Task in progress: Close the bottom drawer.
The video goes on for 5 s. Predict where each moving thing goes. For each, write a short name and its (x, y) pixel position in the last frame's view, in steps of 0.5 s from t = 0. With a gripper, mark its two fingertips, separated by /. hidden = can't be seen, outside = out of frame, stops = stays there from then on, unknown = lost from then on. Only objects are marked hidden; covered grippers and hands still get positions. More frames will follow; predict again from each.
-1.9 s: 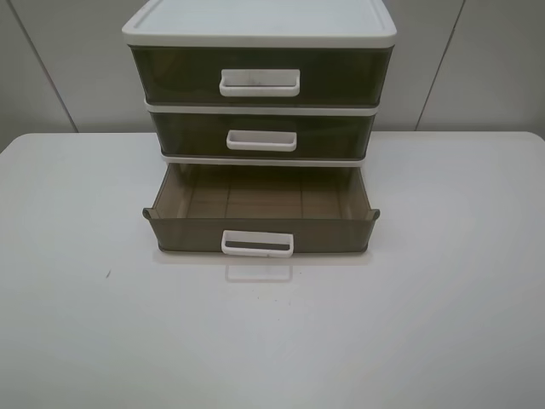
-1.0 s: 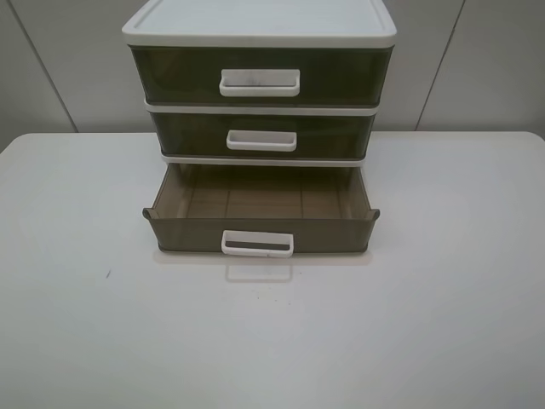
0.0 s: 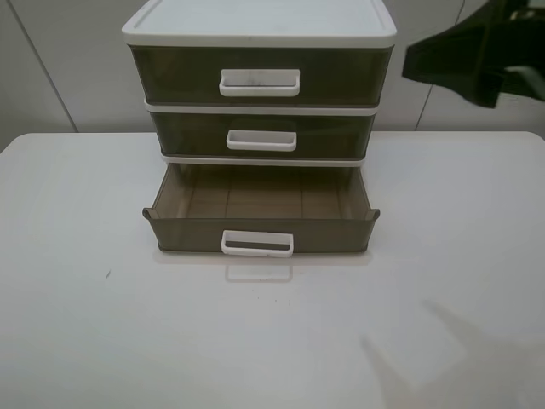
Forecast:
translucent olive drawer with white handle: (261, 209) (261, 209) (261, 209) (261, 209) (261, 209) (261, 209) (261, 208) (262, 206) (262, 199) (263, 190) (263, 186)
black robot gripper: (404, 66)/(477, 56) (264, 178)/(334, 162) (261, 229)/(329, 205) (267, 224)/(304, 212) (262, 226)/(279, 220) (247, 233)/(258, 229) (240, 232)/(251, 227) (244, 223)/(254, 219) (250, 207)/(260, 205) (256, 192)/(265, 191) (254, 188)/(264, 186)

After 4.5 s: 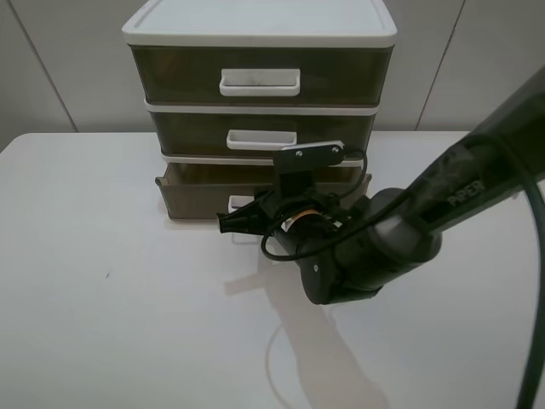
black robot gripper: (256, 192)/(266, 190) (254, 188)/(264, 186) (254, 186)/(267, 183) (264, 191)/(289, 184) (281, 199)/(327, 185) (344, 196)/(408, 178) (432, 182)/(494, 164) outside outside outside outside

